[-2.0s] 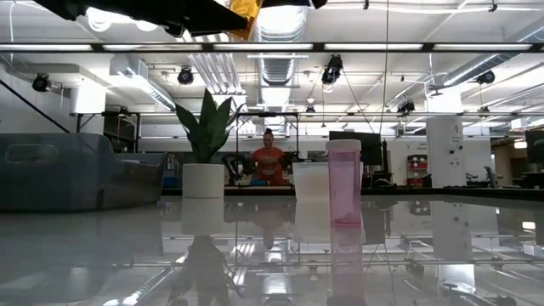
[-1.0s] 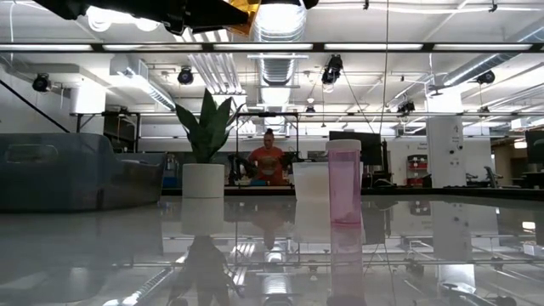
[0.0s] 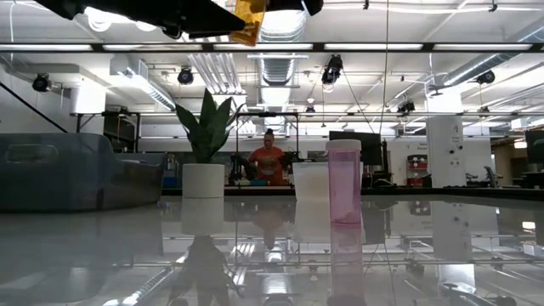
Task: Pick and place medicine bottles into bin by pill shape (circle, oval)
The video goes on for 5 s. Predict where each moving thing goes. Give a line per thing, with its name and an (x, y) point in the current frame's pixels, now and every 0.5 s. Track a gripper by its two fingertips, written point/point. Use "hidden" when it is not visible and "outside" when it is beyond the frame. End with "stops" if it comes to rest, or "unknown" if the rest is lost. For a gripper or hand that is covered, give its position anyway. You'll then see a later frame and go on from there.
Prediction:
orange pill bottle: (248, 19) (277, 68) (303, 114) (317, 151) (320, 170) (321, 176) (321, 181) stops
robot's left gripper: (235, 28)/(239, 26) (230, 31)/(234, 28) (230, 31)/(234, 28) (230, 31)/(234, 29) (230, 31)/(234, 29) (230, 31)/(234, 29) (230, 31)/(234, 29) (230, 31)/(234, 29) (230, 30)/(234, 27) (231, 26)/(236, 21) (232, 7)/outside
robot's right gripper: (242, 0)/(252, 11) (267, 61)/(277, 65) (294, 109)/(304, 109) (306, 144)/(317, 145) (310, 156)/(322, 159) (309, 161)/(321, 164) (307, 166)/(321, 169) (308, 152)/(326, 157) (313, 99)/(325, 111) (332, 65)/(334, 82) (365, 34)/(356, 53)

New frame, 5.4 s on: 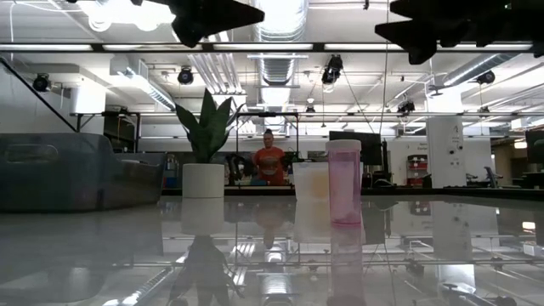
pink pill bottle: (344, 182) (344, 182) (344, 182) (344, 182) (344, 182) (343, 182) (310, 140) (232, 81) (150, 105) hidden hidden
robot's left gripper: (259, 16)/outside (287, 48)/(296, 27) (312, 103)/(323, 92) (329, 140)/(346, 133) (332, 158)/(350, 150) (336, 154)/(345, 150) (308, 119)/(313, 113) (233, 67)/(236, 63) (153, 90)/(157, 86) (97, 121)/(101, 120) (72, 151)/(75, 151)
robot's right gripper: (387, 10)/(373, 30) (393, 9)/(381, 26) (398, 17)/(385, 33) (398, 19)/(385, 35) (397, 20)/(385, 35) (397, 20)/(385, 35) (397, 20)/(385, 35) stops

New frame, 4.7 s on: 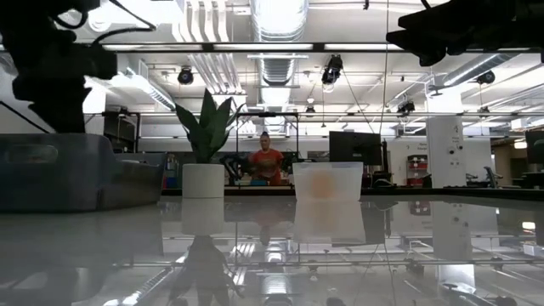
robot's left gripper: (78, 140)/(82, 140) (73, 153)/(76, 154) (70, 156)/(75, 158) (76, 144)/(80, 143) (98, 122)/(101, 118) (168, 83)/(167, 74) (217, 13)/(214, 7) (213, 34)/(211, 28) (211, 38)/(209, 33) (210, 42)/(208, 37) (210, 43)/(208, 37)
robot's right gripper: (396, 24)/(385, 37) (396, 25)/(385, 38) (396, 26)/(385, 39) (396, 26)/(385, 39) (393, 30)/(384, 43) (396, 52)/(387, 70) (411, 49)/(402, 79) (429, 11)/(421, 52) (456, 35)/(460, 73) (539, 76)/outside outside

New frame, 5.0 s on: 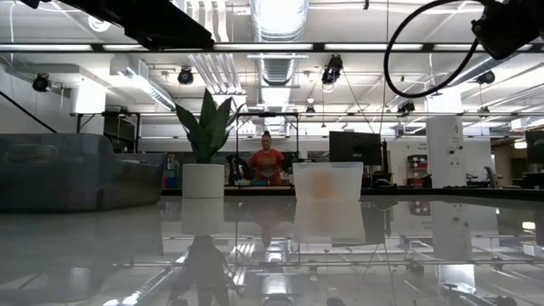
pink pill bottle: hidden hidden hidden hidden hidden (397, 110) (318, 84) (239, 57) (220, 46) (215, 38) (212, 33)
robot's left gripper: (210, 43)/(208, 37) (210, 43)/(208, 38) (210, 43)/(208, 38) (210, 44)/(207, 39) (210, 43)/(208, 38) (210, 44)/(208, 38) (210, 42)/(208, 37) (208, 49)/(206, 44) (205, 60)/(202, 57) (209, 53)/(207, 49) (209, 53)/(208, 49)
robot's right gripper: outside outside outside outside outside (393, 89)/(397, 97) (288, 59)/(293, 69) (242, 47)/(248, 55) (232, 25)/(238, 35) (230, 24)/(235, 33) (225, 21)/(231, 30)

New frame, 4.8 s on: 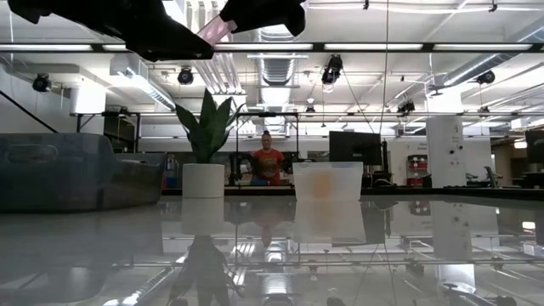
pink pill bottle: (212, 33) (212, 34) (215, 22) (219, 3) hidden hidden hidden (216, 2) (240, 29) (257, 47) (257, 47)
robot's left gripper: (209, 53)/(208, 49) (209, 53)/(208, 50) (209, 53)/(208, 51) outside outside outside outside outside outside (260, 27)/(258, 16) (260, 28)/(259, 21)
robot's right gripper: (225, 21)/(231, 30) (226, 21)/(232, 31) (229, 6)/(237, 22) outside outside outside outside outside (247, 49)/(250, 53) (248, 54)/(252, 58) (248, 54)/(252, 58)

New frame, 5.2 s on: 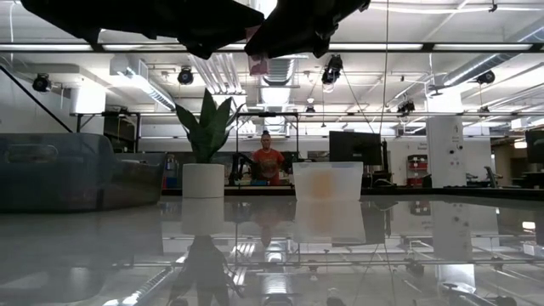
pink pill bottle: (257, 47) (245, 56) (175, 76) (124, 118) hidden hidden hidden hidden hidden hidden hidden
robot's left gripper: (260, 27)/(259, 22) (251, 35)/(251, 30) (180, 58)/(183, 56) (131, 104)/(133, 103) (114, 141)/(117, 141) (115, 152)/(119, 155) (122, 135)/(125, 136) (186, 30)/(185, 25) outside outside outside
robot's right gripper: (248, 54)/(252, 59) (255, 50)/(263, 59) (272, 52)/(278, 61) (279, 70)/(285, 77) (279, 70)/(285, 77) (277, 68)/(283, 75) (279, 70)/(285, 76) (308, 92)/(312, 98) (382, 68)/(384, 101) outside outside

